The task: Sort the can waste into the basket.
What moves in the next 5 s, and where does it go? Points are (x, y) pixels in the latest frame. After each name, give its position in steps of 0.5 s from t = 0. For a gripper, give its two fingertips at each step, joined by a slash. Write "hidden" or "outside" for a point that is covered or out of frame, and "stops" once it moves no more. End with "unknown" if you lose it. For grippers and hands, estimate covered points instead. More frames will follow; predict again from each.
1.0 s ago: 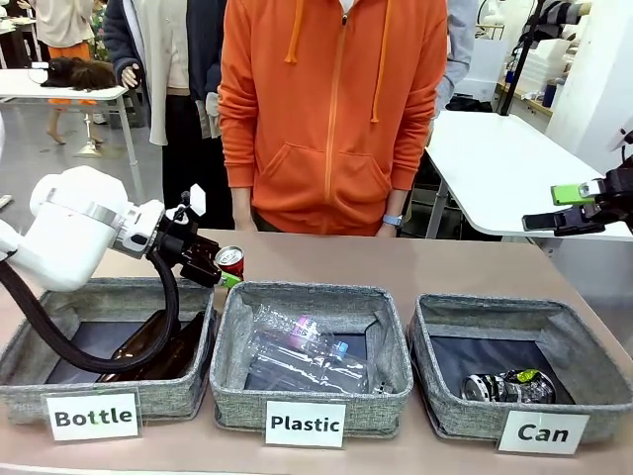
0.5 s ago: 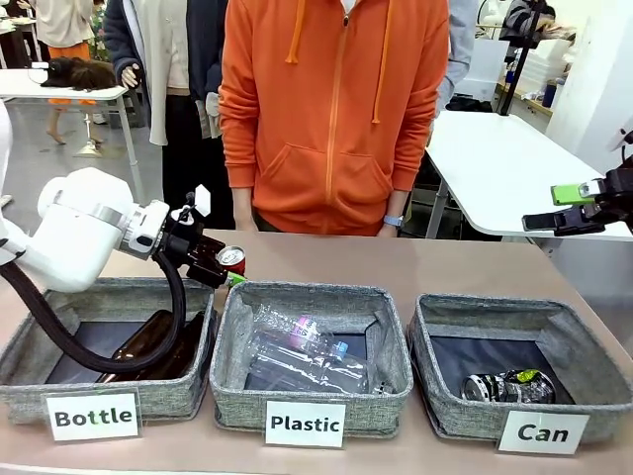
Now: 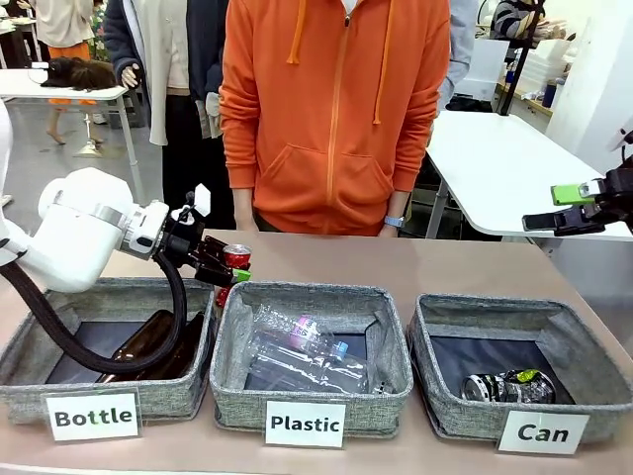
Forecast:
red soda can: (230, 276) (218, 250) (166, 235) (54, 240) (31, 256) (80, 256) (381, 247) (462, 279) (544, 311) (527, 302) (535, 300)
robot's left gripper: (254, 280)/(254, 269) (253, 260)/(253, 260) (225, 189)/(225, 189) (88, 236)/(88, 236) (80, 260)/(80, 260) (151, 270)/(151, 270) (441, 276)/(441, 276) (544, 313)/(544, 313) (589, 331)/(589, 331) (558, 337)/(567, 307) (555, 337)/(571, 289)
robot's right gripper: (525, 220)/(551, 191) (525, 220)/(551, 191) (525, 220)/(551, 191) (525, 220)/(551, 191) (525, 220)/(551, 191) (548, 227)/(560, 201) outside outside outside stops

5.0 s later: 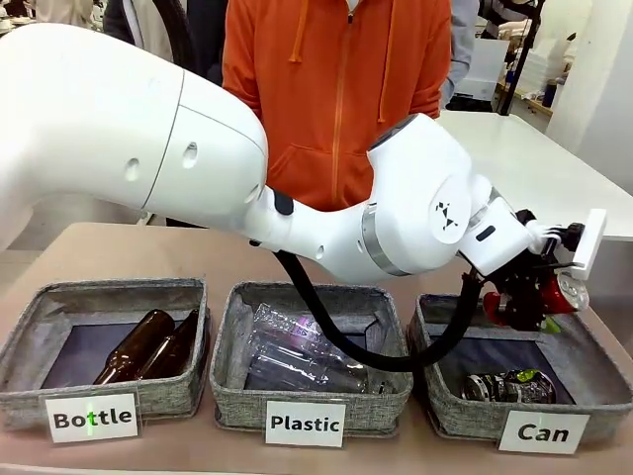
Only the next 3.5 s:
red soda can: (535, 300) (509, 356) (522, 357) stops
black and green can: (508, 389) (520, 393) stops
robot's left gripper: (555, 337)/(571, 289) (543, 324)/(561, 274) (481, 313)/(497, 263) (315, 259)/(331, 211) (62, 258)/(90, 247) outside/(47, 271) stops
robot's right gripper: outside outside outside (614, 270)/outside (522, 276)/(546, 243) (496, 265)/(513, 232) (496, 269)/(513, 237) (496, 269)/(513, 237)

